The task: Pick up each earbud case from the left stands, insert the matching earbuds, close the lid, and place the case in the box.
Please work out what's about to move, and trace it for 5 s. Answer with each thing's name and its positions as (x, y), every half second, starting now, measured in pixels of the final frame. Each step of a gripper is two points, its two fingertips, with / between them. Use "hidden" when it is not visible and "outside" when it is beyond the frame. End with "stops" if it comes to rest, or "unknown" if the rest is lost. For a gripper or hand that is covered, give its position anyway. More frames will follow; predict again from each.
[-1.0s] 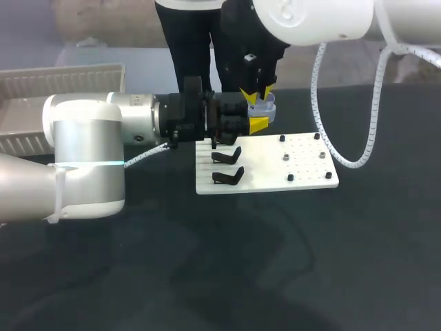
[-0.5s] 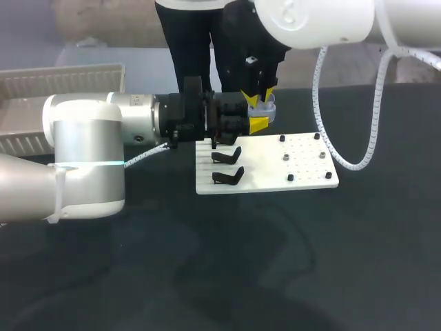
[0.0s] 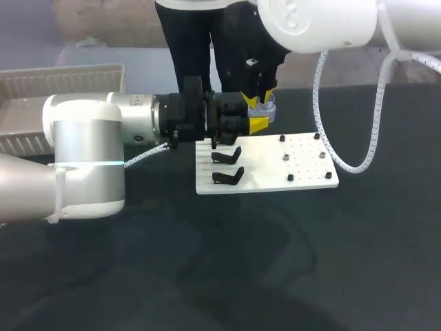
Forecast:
robot's right gripper: (254, 105)/(261, 102) (254, 107)/(261, 104) (255, 108)/(261, 105) (255, 107)/(261, 104) (252, 109)/(262, 103) (249, 103)/(262, 95) (253, 77)/(268, 71) (261, 87)/(274, 82) (259, 91)/(274, 87) (259, 95)/(274, 91) (260, 75)/(290, 71)

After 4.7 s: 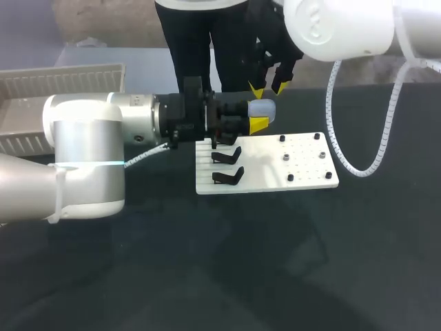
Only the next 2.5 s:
lavender earbud case: (262, 112) (258, 105) (201, 63) (127, 48) (86, 73) (83, 92)
robot's left gripper: (266, 112)/(267, 120) (266, 109)/(267, 118) (207, 62)/(209, 71) (119, 40)/(123, 48) (83, 79)/(88, 85) (84, 91)/(93, 100)
robot's right gripper: (260, 96)/(275, 91) (268, 63)/(309, 61) (273, 82)/(316, 88) (253, 84)/(298, 94) (237, 78)/(285, 87) (225, 83)/(272, 94)

